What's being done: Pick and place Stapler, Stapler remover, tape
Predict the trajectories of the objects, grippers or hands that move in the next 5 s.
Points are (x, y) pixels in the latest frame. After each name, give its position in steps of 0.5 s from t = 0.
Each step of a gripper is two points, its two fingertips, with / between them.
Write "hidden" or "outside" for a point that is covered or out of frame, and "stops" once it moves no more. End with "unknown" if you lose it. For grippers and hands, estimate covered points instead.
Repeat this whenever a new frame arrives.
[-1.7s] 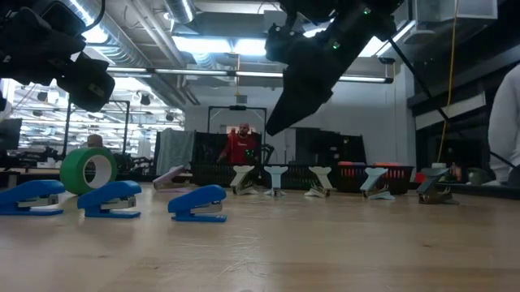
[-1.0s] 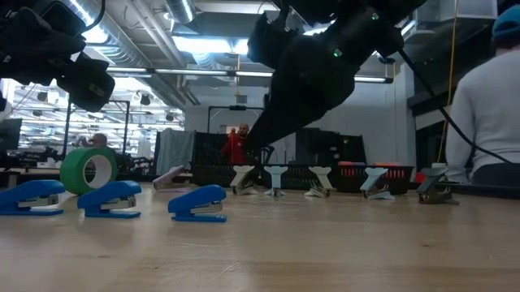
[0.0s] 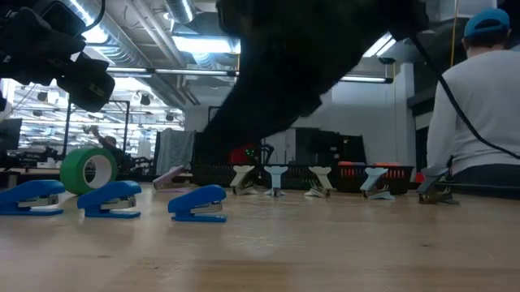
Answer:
blue stapler: (197, 204) (197, 204) (197, 204) (189, 188) (193, 151) (247, 133) (285, 124) hidden hidden hidden hidden
robot's right gripper: (197, 153)/(204, 156) (202, 181)/(209, 179) (201, 209)/(208, 202) (196, 199)/(198, 196) (201, 148)/(202, 147) (253, 133)/(252, 131) (291, 125)/(292, 125) (299, 138)/(302, 139) (285, 155)/(289, 155) (284, 169)/(288, 169) (281, 168)/(287, 166)

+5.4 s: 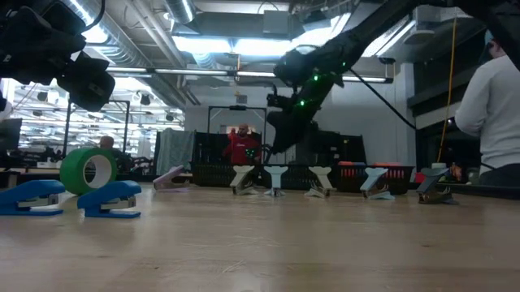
blue stapler: (110, 200) (110, 200) (110, 200) (110, 200) (110, 200) (110, 200) (110, 200) (110, 200) (110, 200) (111, 199) (117, 171)
robot's right gripper: (272, 154)/(279, 152) (254, 134)/(260, 134) (242, 126)/(248, 128) (232, 112)/(236, 116) (202, 112)/(207, 117) (176, 120)/(185, 128) (113, 121)/(135, 127) (108, 165)/(132, 166) (99, 190)/(125, 187) (118, 199)/(128, 199) (117, 153)/(127, 155)

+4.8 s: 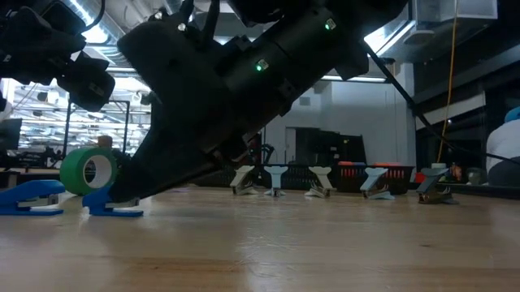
blue stapler: (113, 199) (123, 129) (176, 115) (222, 127) (265, 143) (299, 157) hidden hidden hidden hidden hidden
robot's right gripper: (116, 193)/(126, 193) (128, 116)/(136, 120) (177, 108)/(180, 110) (245, 116)/(247, 118) (278, 135)/(280, 135) (301, 161)/(305, 161) (304, 165)/(310, 165) (296, 143)/(305, 145) (289, 120)/(294, 123) (290, 108)/(290, 113) (281, 96)/(281, 103)

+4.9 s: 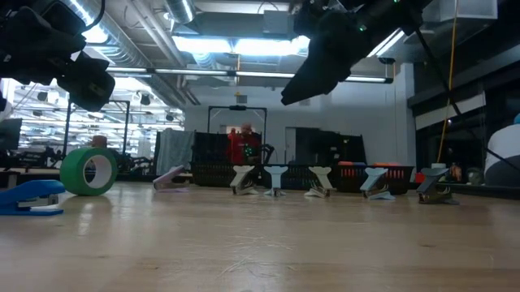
green tape roll: (89, 171) (89, 171) (89, 171) (89, 171) (89, 171) (89, 171) (91, 171) (109, 172) (149, 173) (188, 174) (211, 174)
robot's left gripper: (105, 64)/(83, 47) (112, 59)/(93, 42) (121, 29)/(106, 7) (111, 49)/(95, 25) (103, 87)/(103, 86) (48, 159)/(48, 159) (55, 195)/(55, 195) (87, 192)/(87, 192) (110, 187)/(110, 187) (145, 193)/(145, 193) (174, 178)/(174, 178)

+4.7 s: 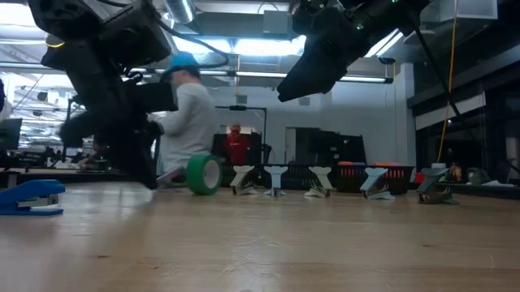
green tape roll: (204, 174) (215, 174) (227, 174) (228, 174) (226, 174) (227, 174) (224, 174) (220, 174) stops
robot's left gripper: (156, 187)/(156, 187) (185, 158)/(185, 158) (168, 65)/(168, 65) (132, 33)/(132, 32) (121, 51)/(121, 51) (127, 56)/(127, 56) (136, 65)/(135, 65) stops
robot's right gripper: (278, 93)/(279, 101) (278, 93)/(278, 100) (273, 92)/(273, 91) (259, 126)/(261, 121) (260, 130)/(264, 125) (252, 120)/(255, 116) (236, 161)/(239, 152) (238, 166)/(240, 157) (228, 128)/(233, 131) (235, 147)/(219, 133) (223, 169)/(206, 157)

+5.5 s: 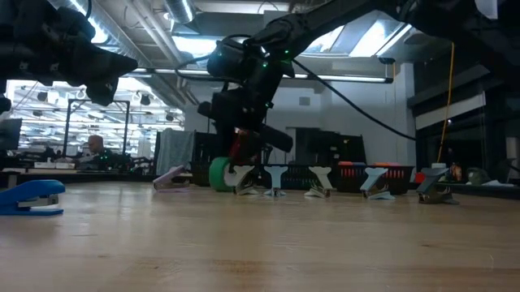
green tape roll: (224, 174) (236, 152) (249, 129) (259, 110) (263, 108) (273, 93) (300, 84) (345, 105) (368, 131) (366, 146) (366, 152)
robot's right gripper: (230, 172)/(219, 166) (230, 145)/(224, 143) (253, 116)/(248, 117) (266, 104)/(260, 106) (266, 106)/(260, 107) (278, 77)/(270, 79) (296, 80)/(288, 79) (357, 106)/(352, 103) (372, 129)/(361, 125) (366, 146)/(354, 143) (369, 153)/(354, 151)

